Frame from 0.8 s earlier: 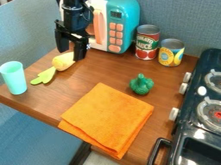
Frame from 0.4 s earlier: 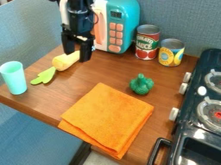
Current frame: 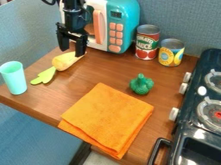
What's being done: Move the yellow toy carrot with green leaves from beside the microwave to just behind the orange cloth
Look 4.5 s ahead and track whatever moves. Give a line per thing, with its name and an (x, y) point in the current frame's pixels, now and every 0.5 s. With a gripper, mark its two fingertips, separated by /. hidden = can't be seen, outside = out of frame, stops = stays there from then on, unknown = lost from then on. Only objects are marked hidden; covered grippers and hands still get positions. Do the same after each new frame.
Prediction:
yellow toy carrot with green leaves: (60, 65) (59, 65) (58, 65) (56, 63) (55, 60) (61, 59) (77, 71) (85, 79) (83, 80) (80, 80)
black robot gripper: (65, 50)/(80, 56) (61, 53)/(76, 59) (58, 56)/(72, 61) (58, 53)/(70, 58) (59, 50)/(68, 54) (66, 49)/(74, 53) (82, 62)/(90, 66) (90, 70)/(98, 74) (85, 65)/(98, 69) (80, 59)/(97, 64)

